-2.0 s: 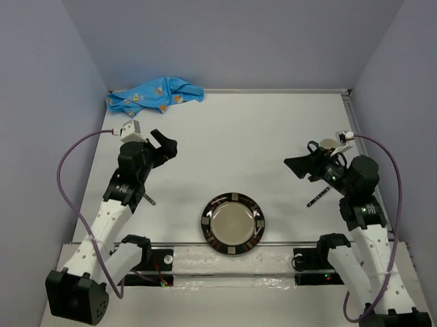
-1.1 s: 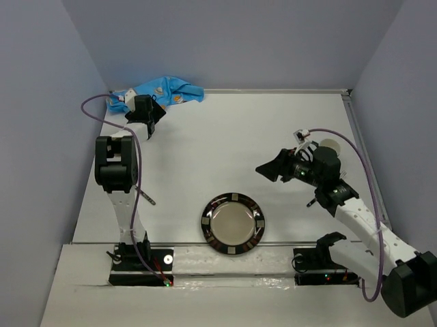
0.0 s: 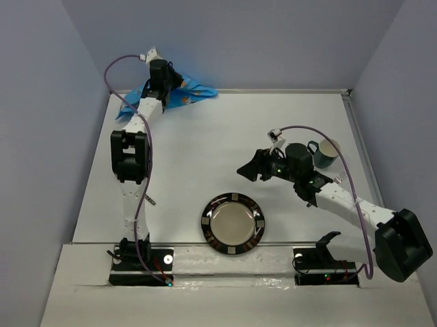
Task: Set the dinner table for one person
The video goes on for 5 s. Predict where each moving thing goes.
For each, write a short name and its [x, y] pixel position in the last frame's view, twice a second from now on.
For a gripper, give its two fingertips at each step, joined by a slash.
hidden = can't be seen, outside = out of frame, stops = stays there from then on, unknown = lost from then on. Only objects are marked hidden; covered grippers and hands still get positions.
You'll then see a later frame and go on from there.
blue patterned cloth placemat: [167, 95] [205, 111] [220, 130] [225, 146] stops
robot's left gripper: [180, 75]/[180, 75] [176, 27]/[176, 27] [241, 138]/[260, 142] [194, 141]/[213, 137] [177, 185]/[188, 176] [181, 179]/[186, 173] [182, 174]/[184, 172] [183, 177]/[187, 171] [184, 176]/[186, 174] [182, 180]/[189, 171] [183, 180]/[188, 172]
robot's right gripper: [236, 171]/[246, 168] [249, 161]/[266, 158] [264, 158]/[277, 157] [259, 165]/[272, 165] [251, 163]/[264, 163] [251, 171]/[263, 171] [249, 173]/[260, 173] [246, 171]/[255, 171] [250, 171]/[251, 171] [253, 169]/[253, 169] [254, 168]/[254, 168]

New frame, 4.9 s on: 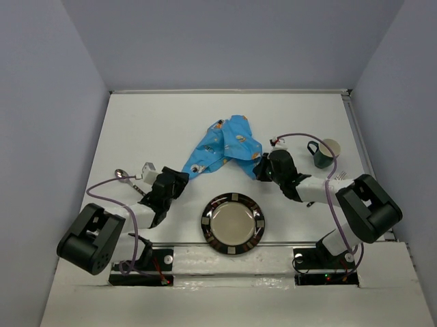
blue patterned cloth placemat: [225, 146] [224, 146] [221, 146] [220, 139] [221, 120] [215, 103] [205, 132] [199, 133] [198, 134] [203, 135] [212, 140]
robot's left gripper: [181, 182]/[187, 173] [187, 176]/[187, 176] [169, 129]/[169, 129] [143, 99]/[143, 99] [146, 80]/[146, 80] [150, 123]/[150, 123] [150, 167]/[156, 155] [145, 163]/[153, 150] [153, 160]/[162, 150] [151, 152]/[163, 143] [150, 146]/[165, 140]
robot's right gripper: [254, 169]/[254, 169] [254, 168]/[254, 168] [270, 153]/[270, 153] [306, 108]/[306, 108] [295, 81]/[295, 81] [292, 108]/[292, 108] [280, 161]/[295, 162] [256, 139]/[272, 141] [266, 136]/[267, 137] [272, 141]/[272, 141] [284, 168]/[284, 168]

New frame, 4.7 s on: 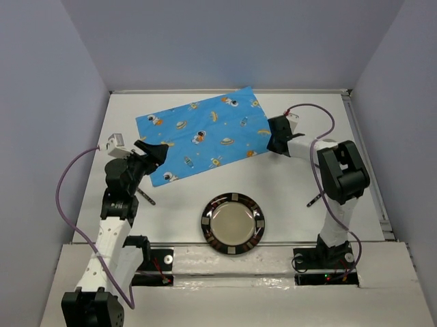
blue patterned cloth placemat: [205, 135] [215, 142] [222, 147] [224, 148] stops
dark-rimmed plate: [233, 223] [233, 223] [233, 223] [233, 223] [233, 223] [233, 223] [231, 224] [221, 182] [217, 141] [220, 143] [223, 145]
robot's left gripper: [153, 153]/[166, 145] [150, 148]/[166, 142] [150, 151]/[169, 147] [149, 151]/[169, 147] [148, 151]/[168, 147] [164, 146]/[183, 152] [169, 145]/[187, 156] [158, 146]/[179, 151] [152, 147]/[174, 150] stops
robot's right gripper: [275, 147]/[275, 147] [286, 172]/[286, 172] [286, 177]/[286, 177] [287, 180]/[287, 180] [273, 175]/[289, 179] [254, 211]/[264, 213] [252, 223]/[252, 223] [246, 195]/[246, 195] [240, 142]/[240, 142] [239, 146]/[239, 146] [237, 147]/[242, 151]

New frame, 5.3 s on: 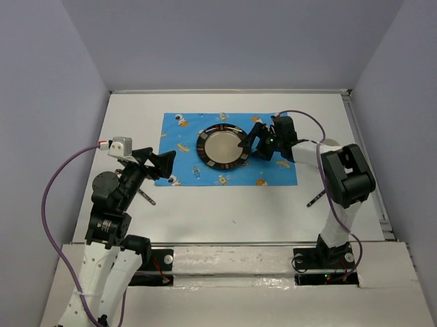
dark green mug: [325, 153] [325, 153] [325, 153] [328, 151] [302, 116] [279, 116] stops
robot's left gripper: [153, 148]/[174, 151] [155, 149]/[176, 153] [161, 152]/[182, 160] [163, 153]/[184, 161] [162, 153]/[183, 161] [163, 152]/[184, 159] [162, 152]/[183, 159] [163, 152]/[184, 159] [162, 152]/[183, 159] [162, 158]/[182, 170] [160, 162]/[179, 175]
robot's right gripper: [239, 146]/[251, 154] [283, 131]/[298, 137] [322, 132]/[336, 140] [325, 139]/[325, 139] [299, 100]/[299, 100] [275, 109]/[275, 109] [275, 110]/[275, 110] [272, 108]/[277, 108] [273, 101]/[291, 101] [324, 172]/[336, 181] [322, 191]/[328, 196]

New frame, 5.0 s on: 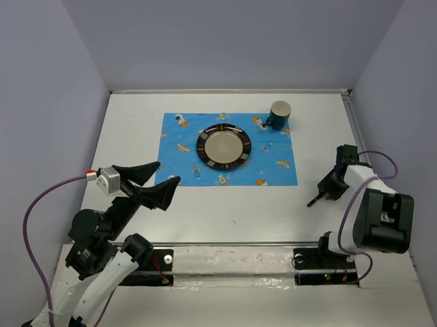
dark-handled fork: [326, 189] [326, 189] [298, 161] [205, 129] [191, 138] [182, 144] [181, 147] stops
robot's left gripper: [160, 162]/[179, 175] [162, 161]/[182, 173] [163, 157]/[183, 167] [139, 153]/[163, 156] [141, 153]/[165, 155] [141, 153]/[165, 155] [141, 153]/[165, 155] [141, 153]/[165, 155] [140, 153]/[164, 155] [134, 152]/[158, 154] [109, 147]/[136, 147]
robot's right gripper: [321, 191]/[327, 197] [320, 190]/[322, 191] [296, 162]/[297, 163] [199, 135]/[201, 135] [183, 145]/[184, 145] [181, 147]/[182, 147] [181, 150]/[182, 150] [182, 151]/[183, 151] [180, 149]/[186, 150] [148, 167]/[160, 163] [133, 191]/[147, 179]

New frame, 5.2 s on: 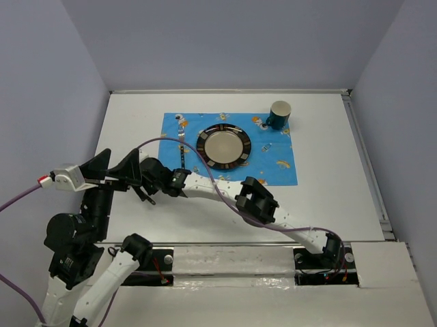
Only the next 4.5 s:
metal spoon: [135, 187] hidden hidden [240, 120] [260, 138] [262, 143] stops
robot's left gripper: [110, 147]/[136, 147] [112, 147]/[138, 146] [121, 148]/[147, 147] [132, 154]/[157, 153] [136, 153]/[161, 153] [137, 153]/[162, 153] [139, 152]/[164, 152] [140, 152]/[165, 152] [138, 152]/[163, 151] [106, 134]/[131, 135]
robot's right gripper: [137, 193]/[151, 181] [143, 193]/[143, 193] [154, 189]/[155, 189] [237, 133]/[238, 133] [263, 146]/[264, 146] [264, 150]/[265, 151] [263, 150]/[264, 150] [262, 151]/[264, 151] [261, 148]/[269, 149] [281, 129]/[300, 125]

